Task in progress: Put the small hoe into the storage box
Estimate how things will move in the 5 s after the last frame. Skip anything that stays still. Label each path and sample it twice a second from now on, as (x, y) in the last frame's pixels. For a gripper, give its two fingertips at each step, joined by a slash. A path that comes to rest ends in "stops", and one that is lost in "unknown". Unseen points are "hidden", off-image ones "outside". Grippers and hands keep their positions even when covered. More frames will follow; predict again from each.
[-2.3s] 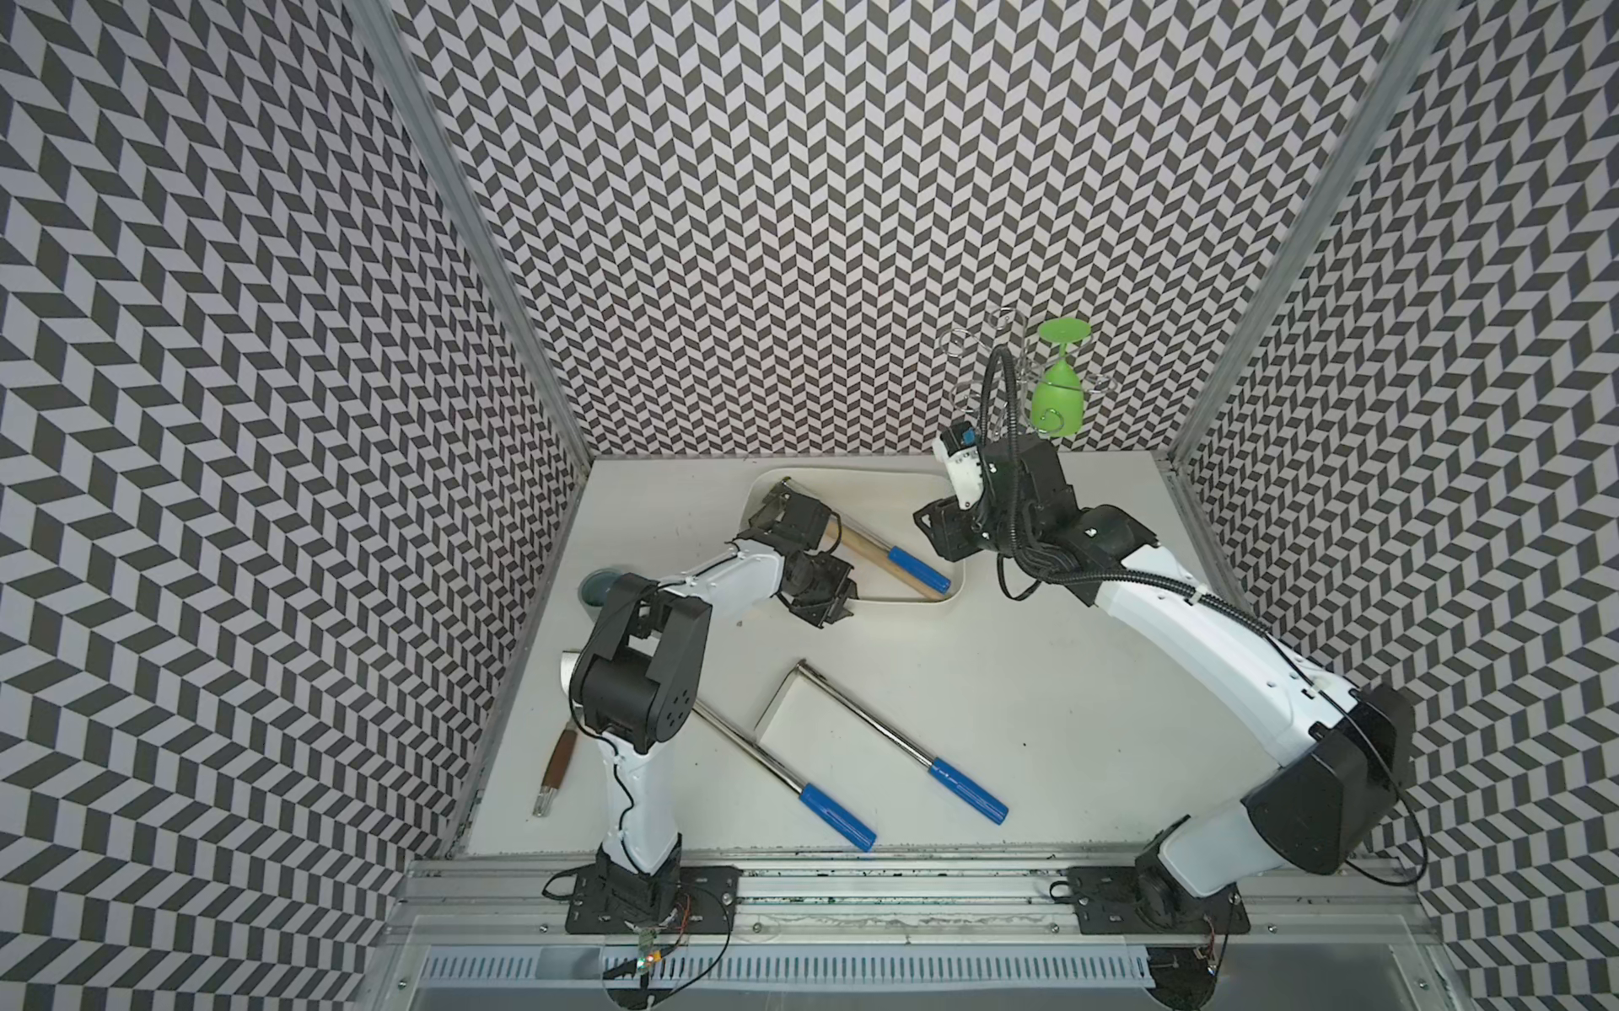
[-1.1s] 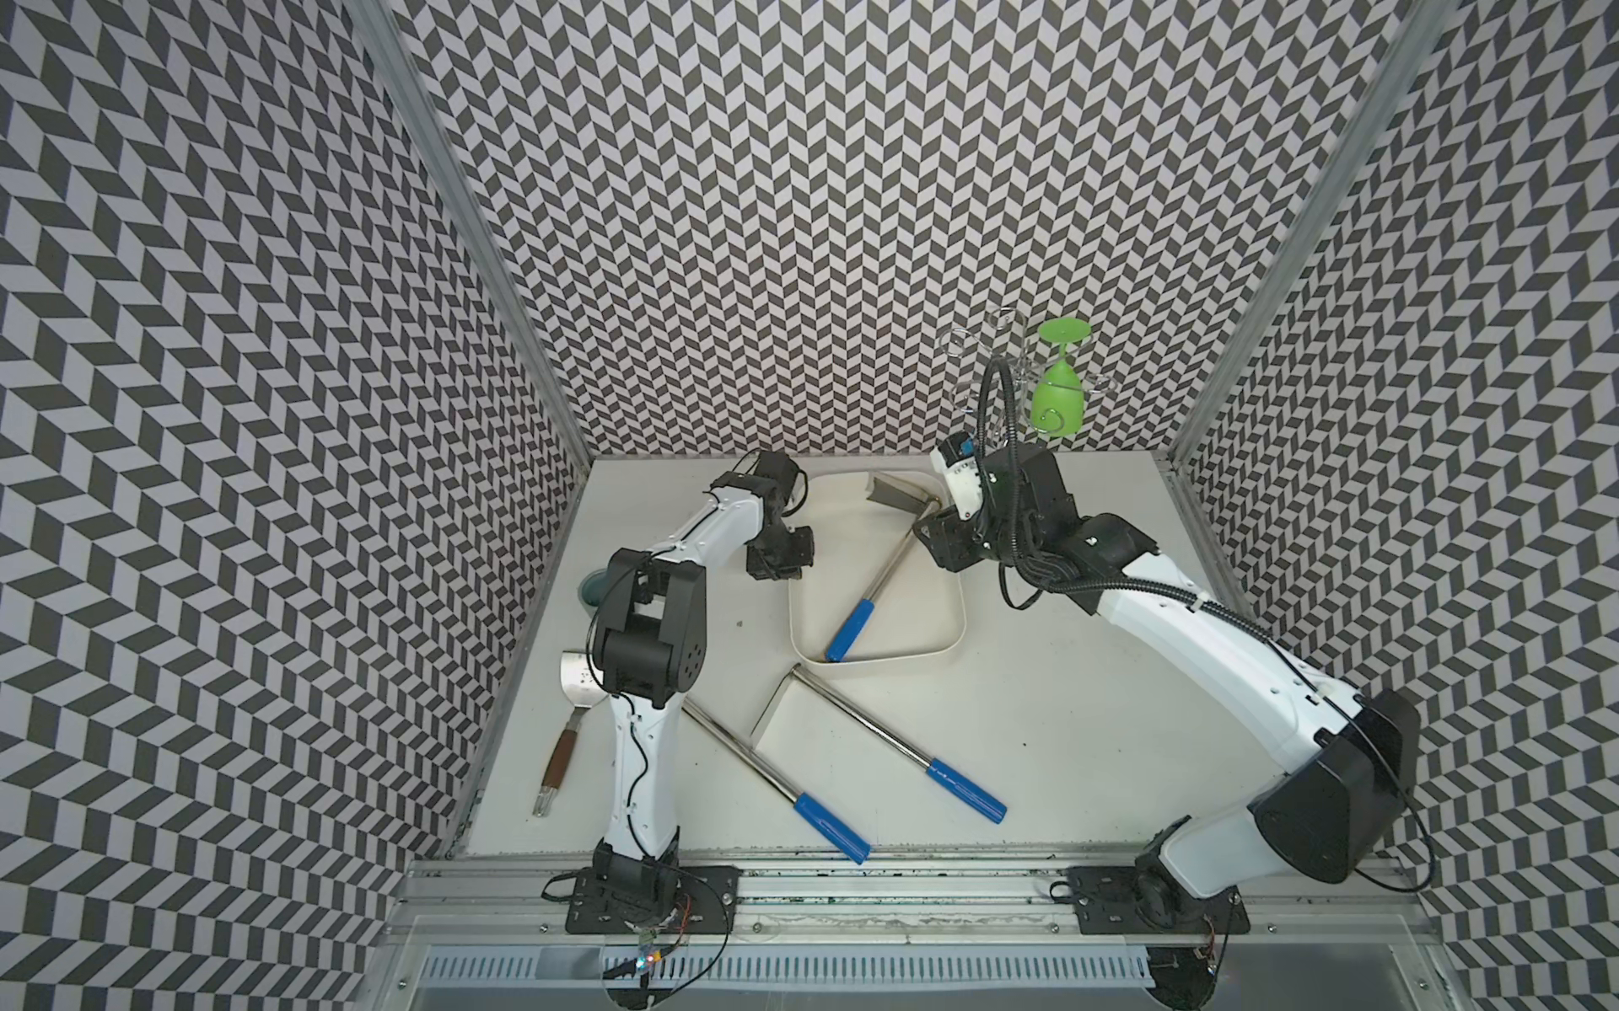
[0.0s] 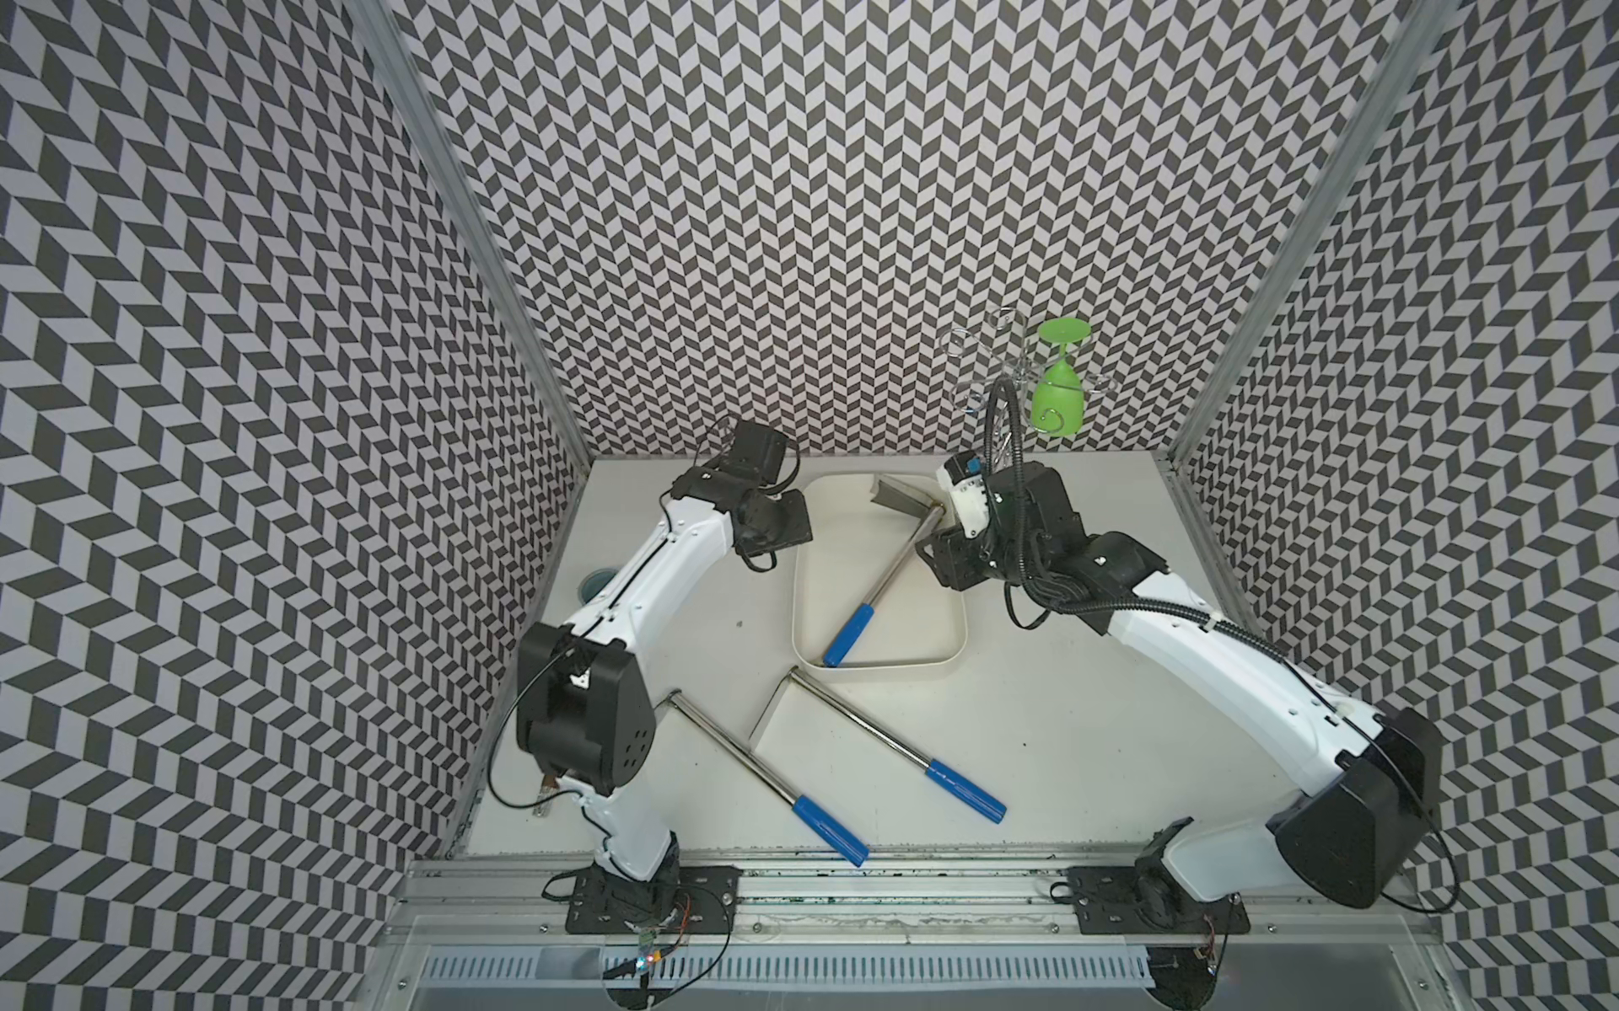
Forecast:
blue-grip steel hoe: (751, 768) (751, 768) (751, 768) (750, 769) (748, 770) (744, 766) (747, 650) (803, 539) (851, 536) (858, 553) (864, 569)
left gripper: (794, 548)/(809, 531) (701, 705)/(734, 675) (693, 771)/(731, 736) (692, 765)/(722, 736) (691, 758)/(713, 736) (685, 748)/(701, 730) (700, 619)/(715, 604) (784, 488)/(801, 482) (858, 493)/(875, 494) (876, 519)/(893, 522) (880, 535)/(898, 541)
right gripper: (921, 548)/(946, 584) (918, 576)/(949, 614) (913, 581)/(944, 617) (912, 581)/(943, 617) (911, 581)/(942, 617) (911, 581)/(941, 617) (925, 570)/(952, 609) (953, 556)/(978, 600) stops

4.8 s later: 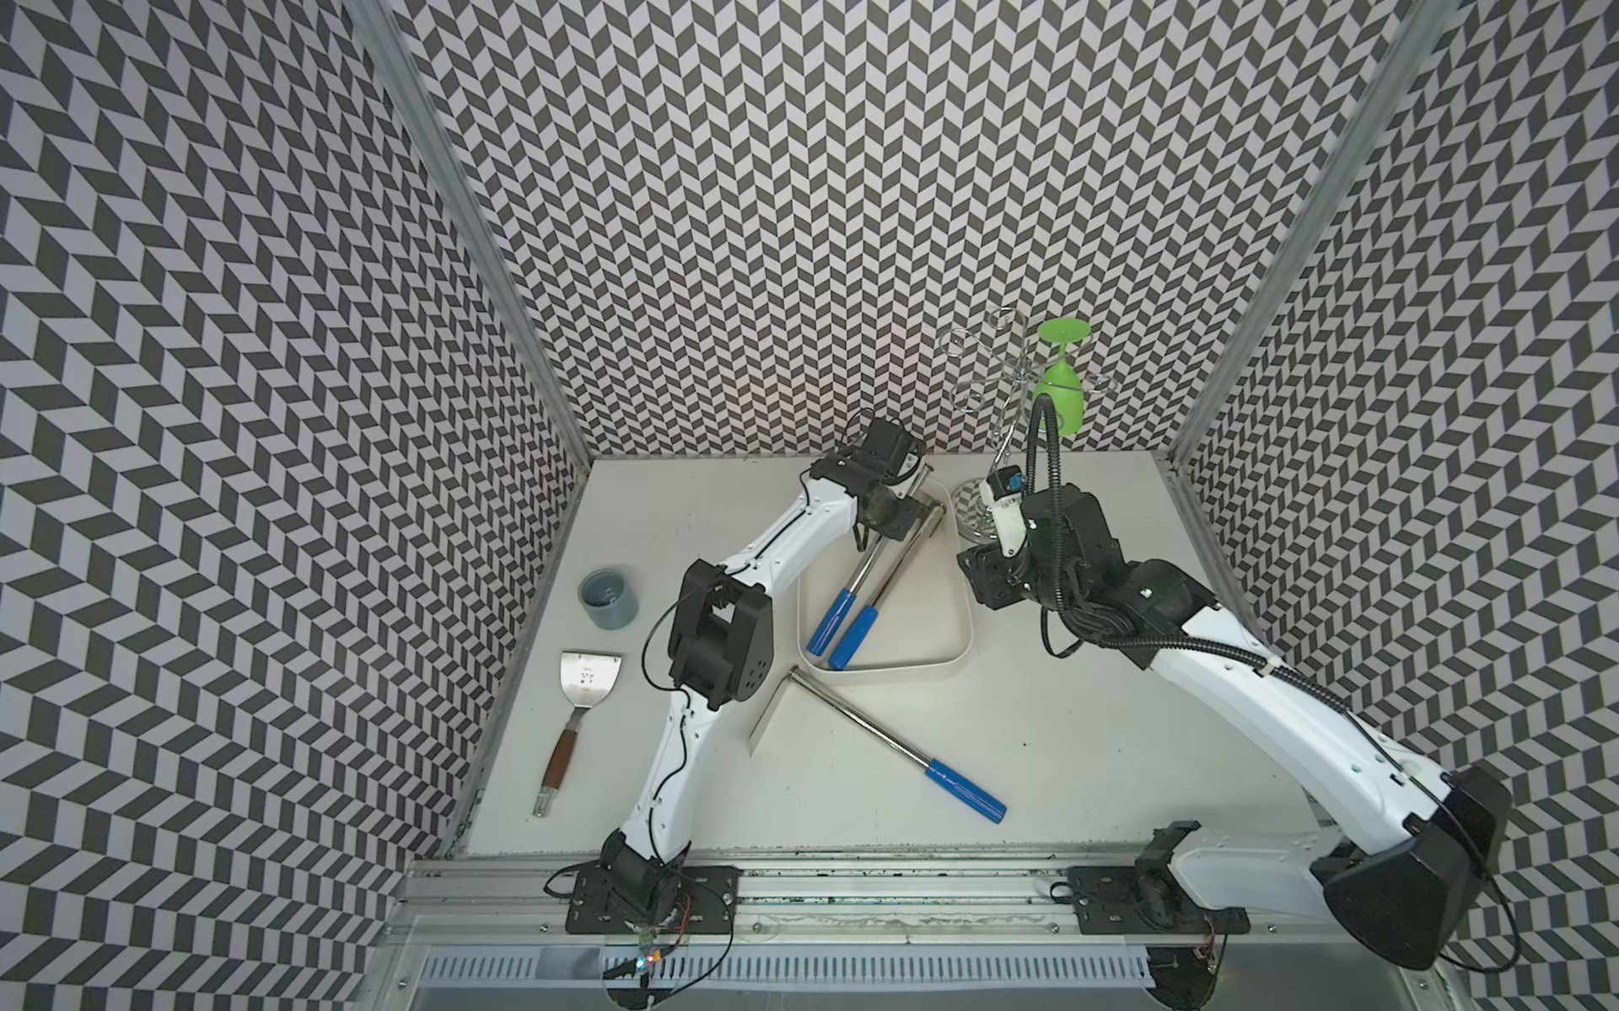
left gripper: (880, 531)/(898, 536) (880, 541)/(898, 548) (873, 542)/(891, 550) (867, 544)/(885, 552) (865, 544)/(882, 551) (861, 532)/(879, 538) (858, 520)/(876, 526) (854, 550)/(872, 557) (866, 565)/(883, 573) (876, 565)/(897, 571) (877, 563)/(900, 565)

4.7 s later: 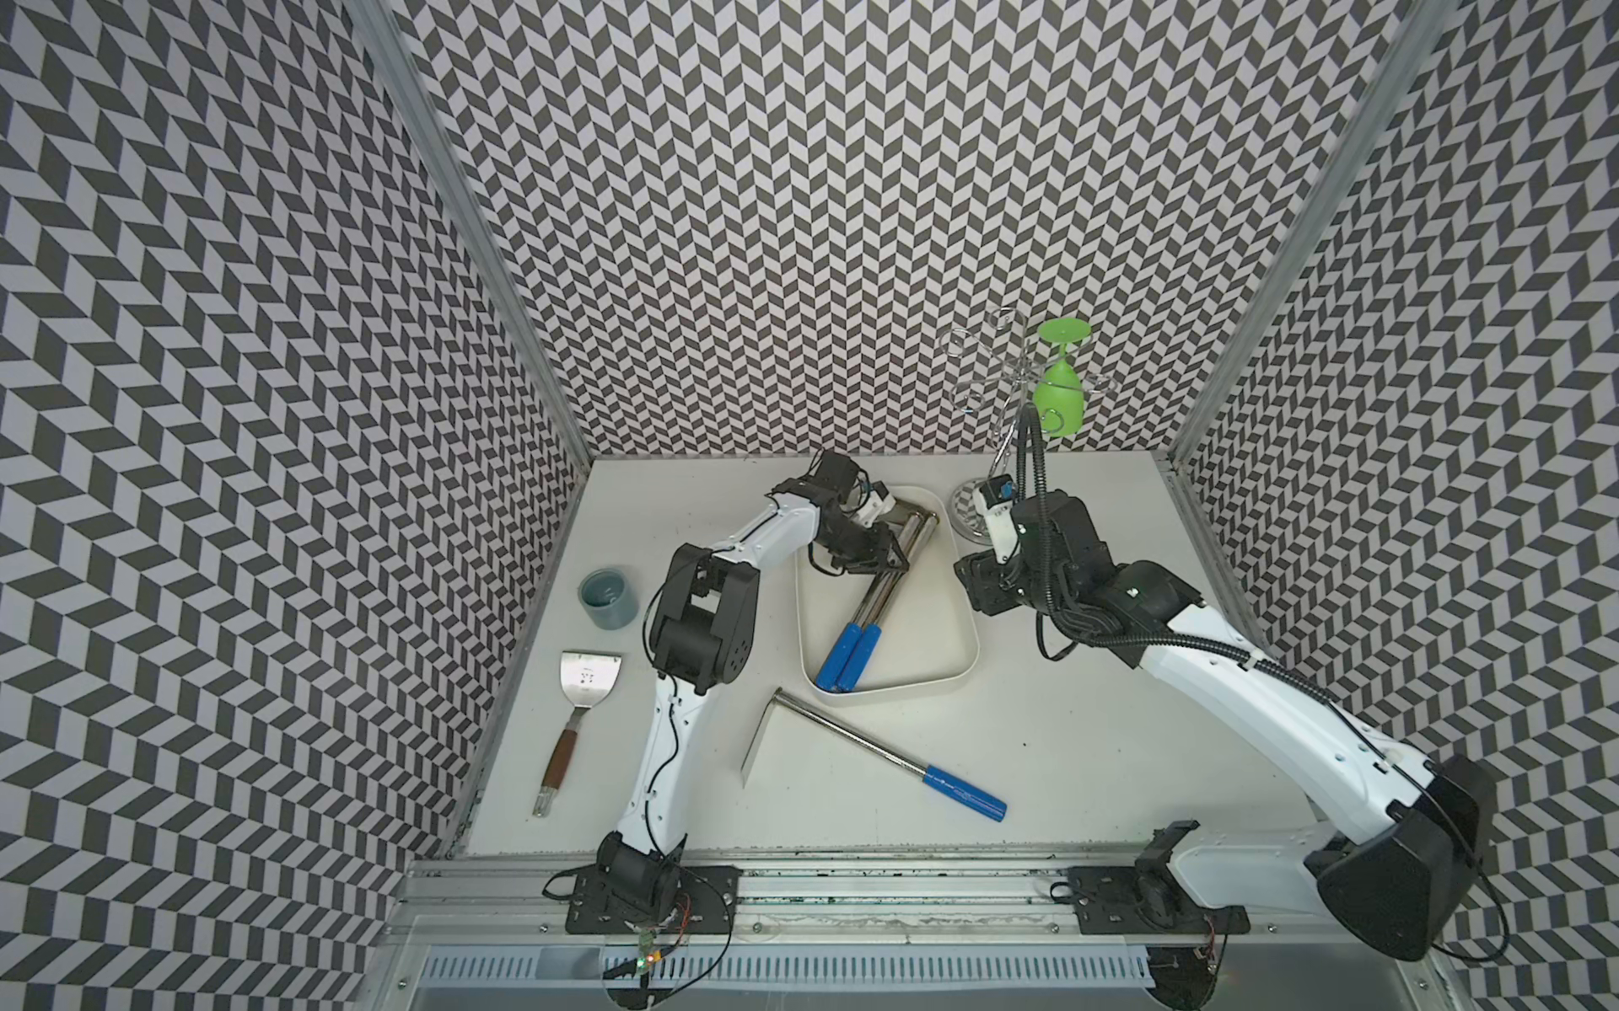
left gripper: (878, 564)/(901, 569) (876, 562)/(899, 563) (876, 557)/(899, 553) (882, 536)/(901, 525) (880, 503)/(898, 485) (804, 516)/(819, 485) (734, 551)/(744, 518) (734, 561)/(744, 527) (734, 572)/(744, 537) stops
right gripper: (954, 564)/(979, 609) (954, 564)/(979, 609) (954, 564)/(979, 609) (954, 565)/(979, 609) (951, 566)/(976, 609) (918, 604)/(951, 642) (885, 695)/(918, 731) (876, 725)/(909, 759) (867, 755)/(900, 788) (855, 761)/(888, 792) (842, 751)/(871, 781)

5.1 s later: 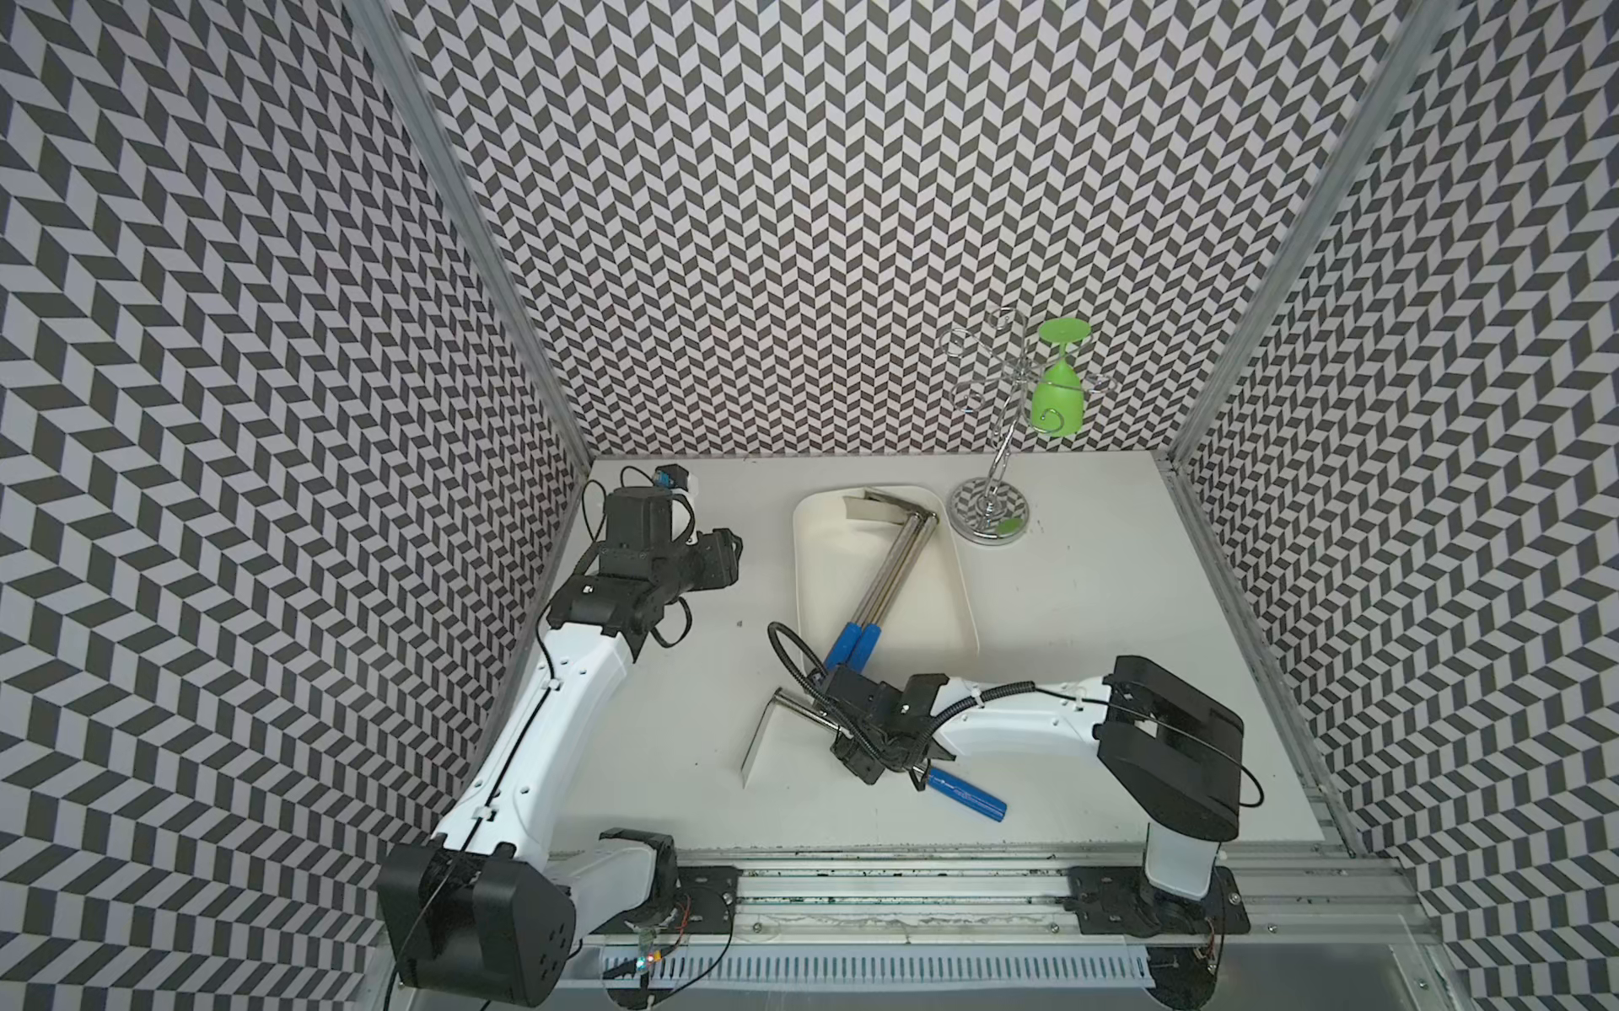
blue-grip steel hoe: (873, 751) (875, 765) (874, 710) (860, 609) (858, 583) (862, 583) (865, 585) stops
right gripper: (840, 748)/(868, 778) (855, 749)/(870, 770) (860, 695)/(877, 709) (856, 594)/(876, 598) (855, 576)/(875, 580) (857, 574)/(877, 579) (863, 576)/(881, 581) (865, 581)/(885, 586) stops

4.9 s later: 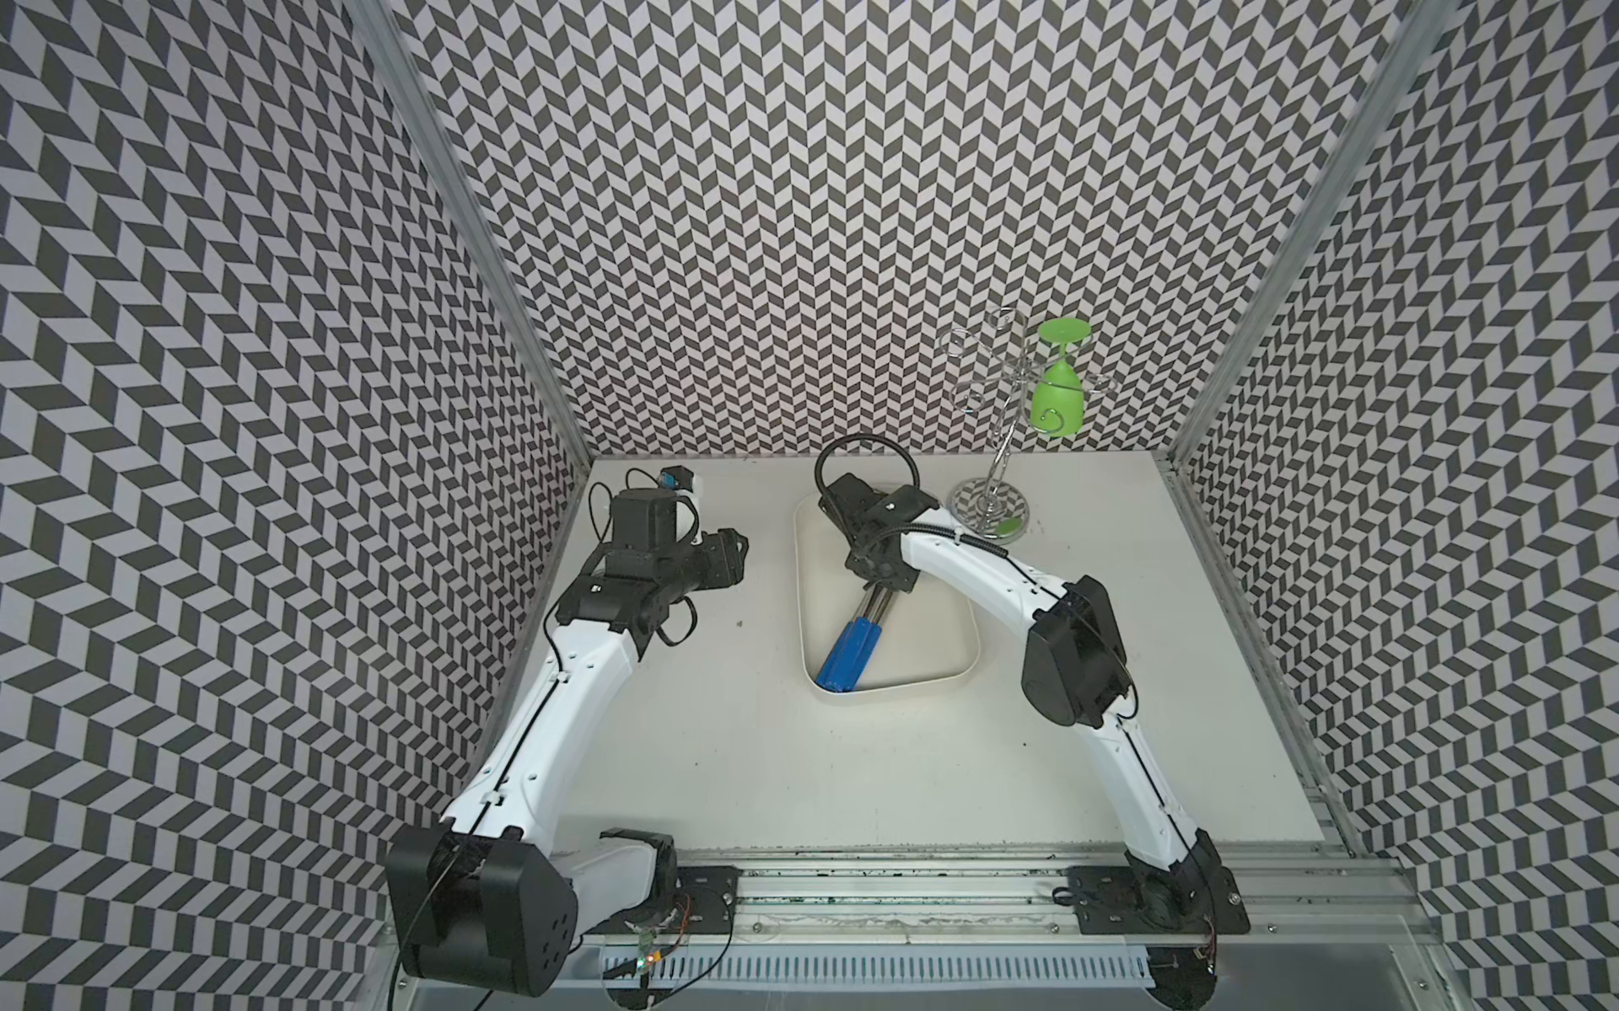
left gripper: (739, 579)/(749, 541) (739, 579)/(749, 541) (741, 579)/(751, 543) (741, 579)/(751, 543) (740, 578)/(749, 542) (742, 581)/(744, 544) (733, 589)/(725, 547) (701, 591)/(684, 545) (690, 611)/(668, 562) (700, 591)/(653, 575) (703, 571)/(635, 576)
right gripper: (868, 581)/(890, 589) (866, 583)/(897, 593) (867, 568)/(902, 580) (883, 531)/(919, 544) (935, 536)/(956, 563) (1023, 573)/(1014, 626) (1086, 584)/(1075, 644) (1094, 584)/(1108, 635) (1093, 579)/(1130, 621) (1090, 575)/(1142, 607) (1090, 574)/(1151, 589)

